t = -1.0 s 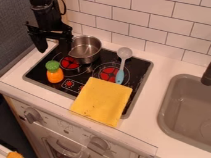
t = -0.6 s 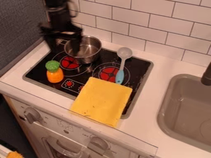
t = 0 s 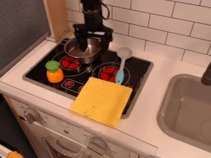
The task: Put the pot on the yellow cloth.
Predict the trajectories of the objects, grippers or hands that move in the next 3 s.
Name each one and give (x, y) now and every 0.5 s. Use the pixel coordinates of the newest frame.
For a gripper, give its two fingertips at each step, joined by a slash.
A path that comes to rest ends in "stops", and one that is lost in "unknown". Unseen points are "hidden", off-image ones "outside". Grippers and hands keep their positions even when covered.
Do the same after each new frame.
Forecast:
steel pot with wire handle: (82, 49) (82, 49) (77, 50) (86, 65) (95, 79) (97, 93) (100, 99)
black robot gripper: (83, 51)/(103, 53) (90, 54)/(102, 57) (92, 54)/(97, 58) (102, 68)/(108, 73) (113, 81)/(119, 87) (111, 99)/(120, 107) (106, 98)/(126, 106)

